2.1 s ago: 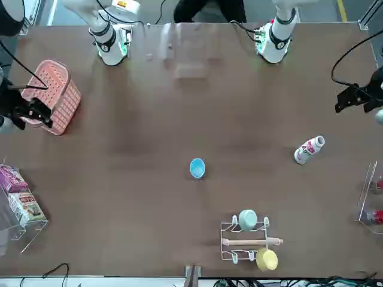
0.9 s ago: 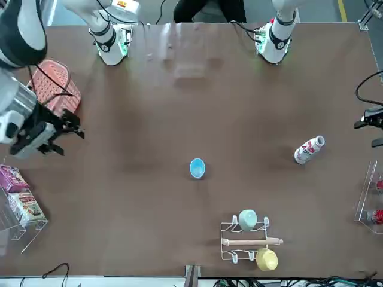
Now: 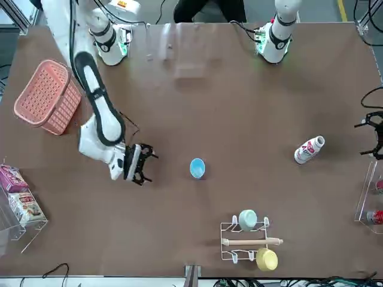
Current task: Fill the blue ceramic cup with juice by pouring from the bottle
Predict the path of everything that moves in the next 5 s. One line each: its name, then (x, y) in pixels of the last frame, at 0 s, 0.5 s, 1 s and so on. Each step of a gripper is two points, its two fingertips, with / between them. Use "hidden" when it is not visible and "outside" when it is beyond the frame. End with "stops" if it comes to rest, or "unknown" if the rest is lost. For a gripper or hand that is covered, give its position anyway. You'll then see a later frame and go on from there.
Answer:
white juice bottle with pink label: (309, 150) (309, 150) (309, 150) (309, 150) (309, 150) (309, 150) (308, 148) (308, 148) (306, 149) (303, 152) (288, 161)
left gripper: (158, 157)/(151, 181) (175, 157)/(171, 181) (182, 163)/(177, 187) (187, 167)/(182, 190) (189, 167)/(185, 190) (191, 164)/(187, 187) (194, 161)/(190, 184) (199, 160)/(194, 181) (200, 162)/(197, 178) (202, 160)/(198, 176) (202, 158)/(199, 175)
right gripper: (354, 126)/(360, 154) (335, 132)/(340, 157) (325, 135)/(329, 159) (317, 137)/(319, 161) (311, 139)/(312, 163) (303, 138)/(306, 161) (302, 140)/(303, 158) (301, 141)/(302, 158) (300, 143)/(301, 158) (296, 145)/(296, 160) (282, 154)/(282, 170)

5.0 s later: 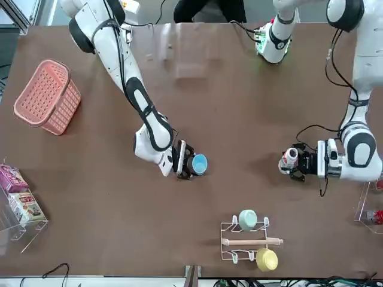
white juice bottle with pink label: (288, 161) (270, 170) (252, 173) (235, 175) (228, 176) (224, 172) (223, 168) (223, 166) stops
right gripper: (282, 154)/(282, 170) (264, 163)/(264, 179) (247, 165)/(247, 182) (231, 168)/(230, 185) (224, 168)/(224, 186) (221, 164)/(222, 182) (220, 160)/(221, 178) (220, 158)/(222, 176) (220, 157)/(223, 176) (220, 157)/(224, 175) (221, 157)/(226, 175)

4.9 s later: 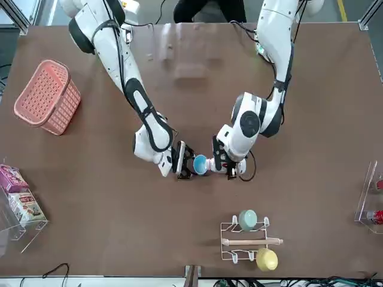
white juice bottle with pink label: (225, 165) (224, 164) (224, 163) (224, 163) (224, 163) (224, 163) (222, 164) (221, 166) (232, 162) (255, 154) (281, 148)
right gripper: (221, 157)/(226, 175) (221, 156)/(226, 174) (221, 156)/(227, 174) (221, 156)/(227, 174) (221, 156)/(227, 174) (221, 156)/(226, 174) (219, 156)/(225, 174) (218, 158)/(222, 176) (228, 154)/(232, 173) (250, 146)/(252, 166) (275, 139)/(275, 158)

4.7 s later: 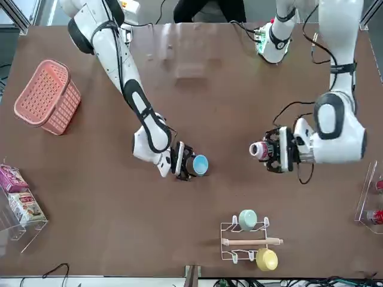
white juice bottle with pink label: (265, 150) (292, 146) (310, 146) (313, 152) (309, 154) (309, 155) (308, 155) (307, 156) stops
left gripper: (200, 158)/(197, 177) (196, 160)/(192, 180) (184, 165)/(180, 186) (163, 172)/(157, 196) (142, 185)/(130, 208) (114, 199)/(93, 214) (82, 196)/(57, 200) (53, 179)/(27, 178) (50, 160)/(24, 157) (52, 139)/(26, 136) (51, 134)/(26, 131)
right gripper: (259, 141)/(260, 161) (285, 137)/(285, 156) (303, 138)/(304, 156) (305, 145)/(307, 161) (302, 148)/(304, 163) (301, 150)/(304, 165) (300, 150)/(303, 165) (299, 151)/(302, 166) (301, 148)/(305, 166) (305, 144)/(309, 167) (316, 145)/(320, 169)

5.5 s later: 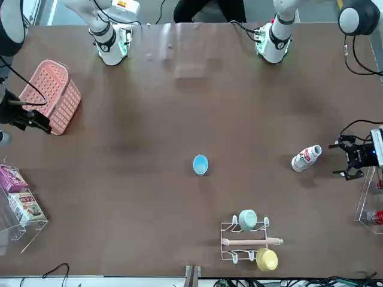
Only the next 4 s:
left gripper: (50, 133)/(24, 130) (48, 134)/(22, 131) (46, 134)/(20, 131) (44, 135)/(17, 131) (45, 135)/(18, 131) (44, 135)/(17, 132) (43, 135)/(16, 132) (47, 133)/(19, 131) (51, 130)/(24, 129)
right gripper: (329, 147)/(333, 173) (326, 151)/(330, 180) (317, 155)/(325, 186) (309, 156)/(324, 183) (308, 155)/(330, 172) (315, 143)/(342, 152) (325, 129)/(353, 135) (331, 125)/(359, 131) (333, 129)/(360, 133)

